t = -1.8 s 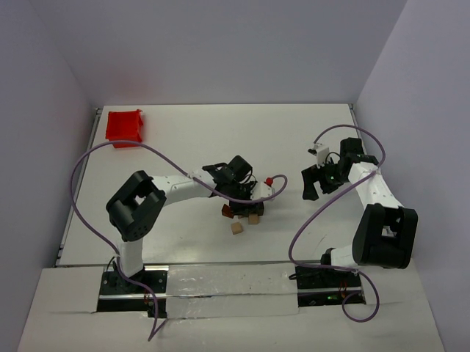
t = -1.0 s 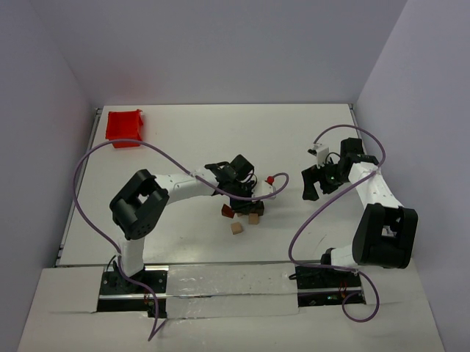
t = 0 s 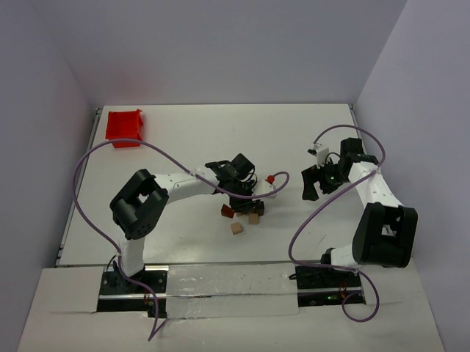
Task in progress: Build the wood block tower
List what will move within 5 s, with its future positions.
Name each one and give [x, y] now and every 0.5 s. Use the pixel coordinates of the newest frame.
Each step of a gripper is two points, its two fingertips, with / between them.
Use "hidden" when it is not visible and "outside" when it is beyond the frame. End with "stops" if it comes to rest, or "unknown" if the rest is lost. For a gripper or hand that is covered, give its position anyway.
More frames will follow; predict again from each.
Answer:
light wood block with dot: [243, 210] [243, 210] [243, 210] [243, 210] [243, 210] [243, 210] [243, 210] [244, 210] [243, 208] [237, 195] [231, 181]
robot's left gripper: [247, 206]/[247, 213] [245, 205]/[246, 215] [243, 204]/[244, 215] [241, 207]/[242, 216] [242, 207]/[243, 215] [243, 203]/[244, 217] [243, 203]/[244, 218] [245, 204]/[246, 215] [246, 205]/[247, 213] [244, 205]/[245, 213] [235, 185]/[236, 192]

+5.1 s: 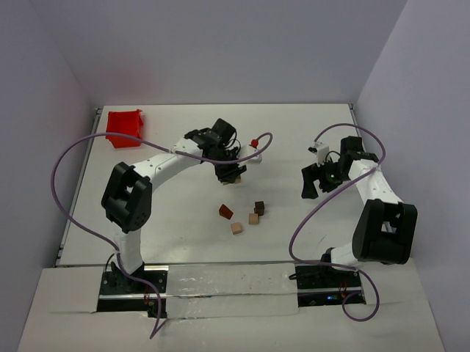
robot's left gripper: [233, 175]/[234, 182] [230, 166]/[231, 173] [229, 165]/[229, 172] [229, 167]/[229, 174] [230, 168]/[230, 174] [230, 166]/[230, 173] [230, 166]/[231, 173] [230, 167]/[230, 173] [230, 168]/[230, 174] [230, 168]/[230, 175] [230, 165]/[230, 180]

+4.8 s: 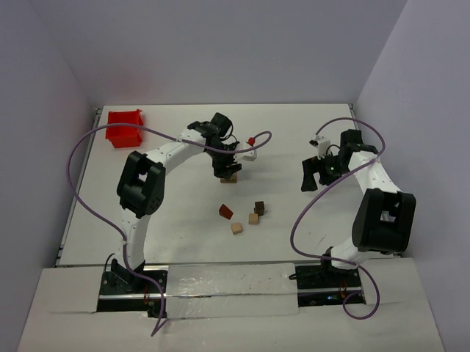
robot's left gripper: [230, 167]/[230, 179] [234, 146]/[235, 166] [198, 137]/[212, 154] [183, 164]/[202, 168] [186, 172]/[205, 170] [180, 173]/[199, 170] [150, 165]/[170, 159] [137, 166]/[158, 158] stops
robot's right gripper: [302, 189]/[319, 182] [301, 189]/[318, 182] [281, 180]/[300, 172] [267, 169]/[289, 169] [256, 171]/[277, 173] [254, 169]/[276, 170] [225, 143]/[249, 142] [219, 163]/[243, 163] [218, 169]/[242, 169] [219, 174]/[242, 174] [218, 176]/[241, 177]

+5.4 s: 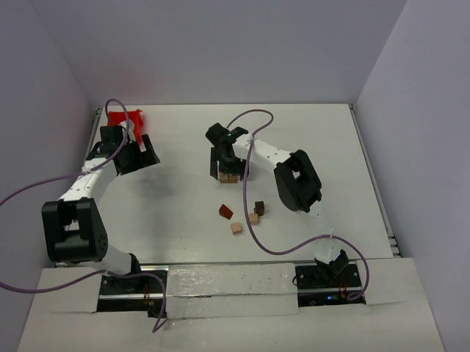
robot's left gripper: [138, 168]/[159, 161] [139, 168]/[159, 161] [139, 169]/[160, 162] [139, 169]/[160, 162] [140, 169]/[160, 162] [140, 168]/[160, 161] [140, 169]/[161, 162] [140, 169]/[161, 162] [140, 169]/[161, 161] [140, 167]/[160, 160] [148, 161]/[167, 157]
robot's right gripper: [218, 179]/[241, 179] [218, 179]/[240, 180] [219, 180]/[240, 180] [221, 180]/[239, 180] [223, 179]/[240, 179] [226, 177]/[242, 177] [227, 178]/[243, 176] [224, 178]/[246, 177] [223, 177]/[246, 176] [219, 163]/[243, 161] [220, 148]/[242, 141]

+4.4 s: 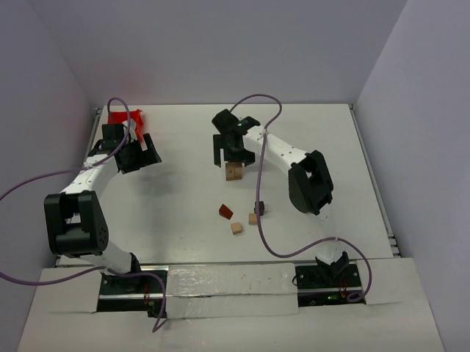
robot's left gripper: [140, 167]/[160, 160] [143, 164]/[163, 159] [153, 158]/[170, 158] [149, 159]/[168, 161] [145, 159]/[165, 162] stops
robot's right gripper: [221, 166]/[245, 165] [217, 155]/[241, 150] [245, 146]/[254, 130] [239, 171]/[238, 151] [237, 181]/[234, 160] [235, 185]/[233, 166] [233, 181]/[231, 167] [234, 182]/[232, 168] stops

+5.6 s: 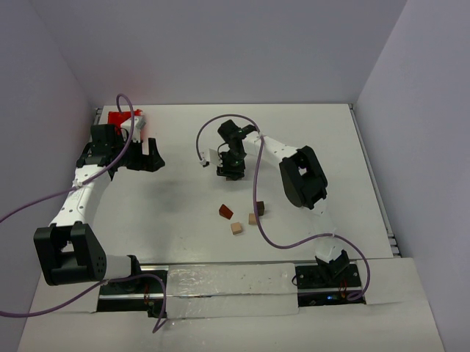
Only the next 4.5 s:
robot's left gripper: [144, 160]/[164, 163] [144, 160]/[164, 163] [144, 160]/[164, 163] [144, 160]/[164, 163] [144, 160]/[164, 163] [145, 158]/[165, 161] [160, 156]/[178, 161] [185, 161]/[199, 172] [186, 169]/[199, 181] [180, 173]/[194, 185]
robot's right gripper: [234, 181]/[232, 172] [234, 181]/[232, 171] [234, 184]/[232, 166] [232, 180]/[230, 160] [232, 179]/[230, 159] [225, 161]/[224, 138] [251, 149]/[258, 129] [267, 187]/[271, 169] [261, 211]/[261, 191] [252, 215]/[248, 197]

